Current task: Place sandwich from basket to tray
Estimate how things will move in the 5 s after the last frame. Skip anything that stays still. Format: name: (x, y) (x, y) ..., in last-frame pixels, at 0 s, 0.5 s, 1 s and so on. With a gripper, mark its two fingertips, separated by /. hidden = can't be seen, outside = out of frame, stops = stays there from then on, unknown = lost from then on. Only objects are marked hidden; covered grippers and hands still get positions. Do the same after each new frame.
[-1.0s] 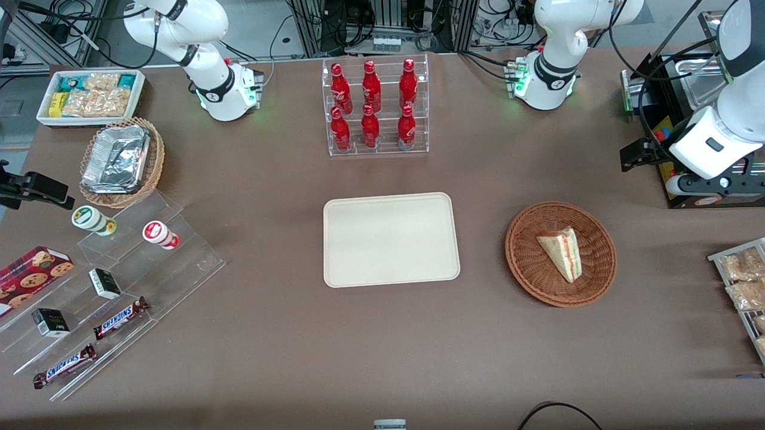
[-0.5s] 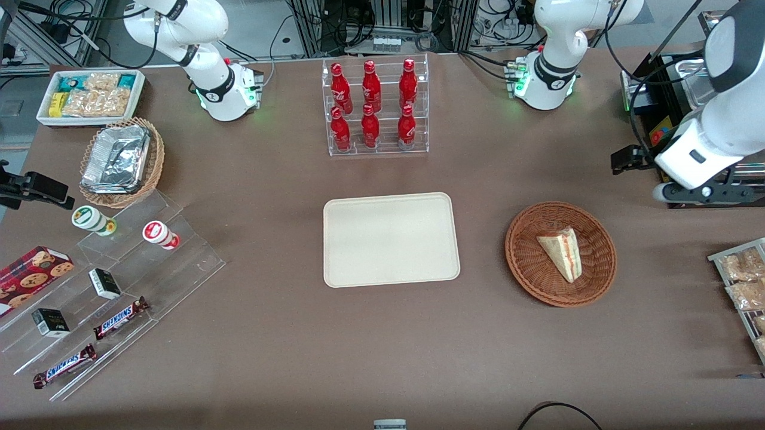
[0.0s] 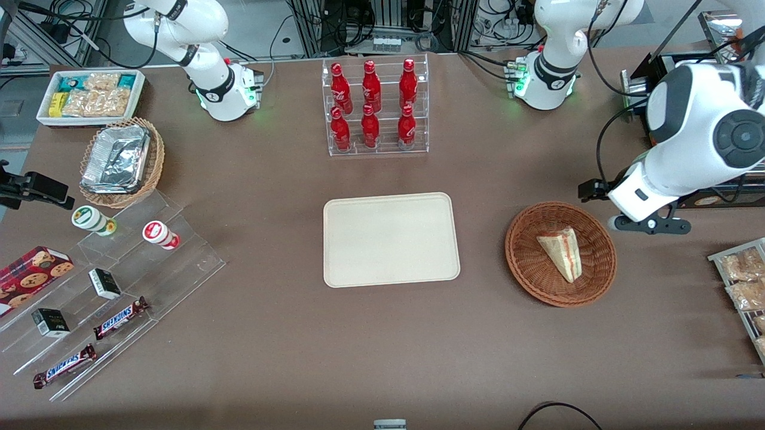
triangular sandwich: (562, 253) (562, 253) (562, 253) (562, 253) (562, 253) (562, 253) (552, 251) (507, 246) (449, 241) (404, 237) (392, 239)
gripper: (585, 198)/(626, 201) (561, 222)/(598, 222) (556, 241)/(586, 228) (555, 248)/(581, 230) (550, 253)/(575, 234) (552, 247)/(568, 238) (556, 240)/(562, 237) (506, 228)/(513, 227) (447, 223)/(453, 222) (398, 222)/(404, 221) (388, 228)/(394, 226)

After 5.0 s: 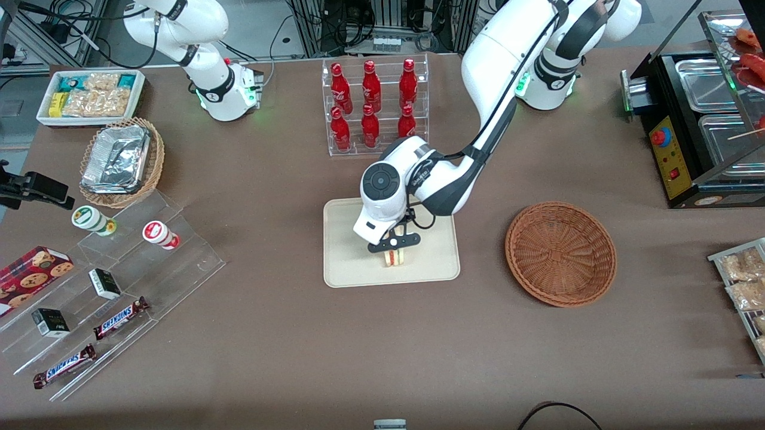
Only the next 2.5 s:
gripper: (388, 228)/(394, 226) (387, 226)/(393, 225) (367, 233)/(395, 226) (373, 219)/(409, 214) (455, 225)/(494, 222) (536, 205)/(578, 207)

